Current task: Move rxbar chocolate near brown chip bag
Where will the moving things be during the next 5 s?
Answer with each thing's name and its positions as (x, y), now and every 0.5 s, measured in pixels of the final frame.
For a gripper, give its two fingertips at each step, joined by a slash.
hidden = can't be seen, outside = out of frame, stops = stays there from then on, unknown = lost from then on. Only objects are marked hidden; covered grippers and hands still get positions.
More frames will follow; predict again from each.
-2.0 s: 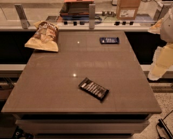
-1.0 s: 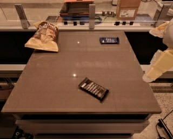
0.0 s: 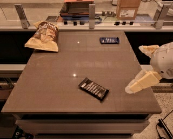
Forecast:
robot gripper with cream fingers: (127, 91)/(139, 48) (121, 98)/(135, 56) (114, 102)/(129, 61) (105, 104)/(123, 63) (98, 104)/(117, 65) (90, 103)/(111, 68) (82, 103)/(105, 70) (82, 99)/(102, 73) (83, 95)/(99, 75) (84, 91)/(96, 78) (85, 88)/(93, 79)

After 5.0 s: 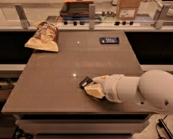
black rxbar chocolate bar: (94, 89) (94, 87) (92, 76) (90, 61) (87, 45) (79, 39) (71, 38) (68, 42) (69, 46) stops
robot gripper with cream fingers: (85, 88)/(93, 79) (84, 87)/(92, 78) (83, 76)/(90, 68) (81, 61)/(88, 54) (79, 46)/(85, 39) (71, 40)/(78, 34) (64, 39)/(69, 33) (61, 43)/(67, 37) (63, 48)/(68, 42) (64, 49)/(69, 43) (64, 49)/(69, 43)

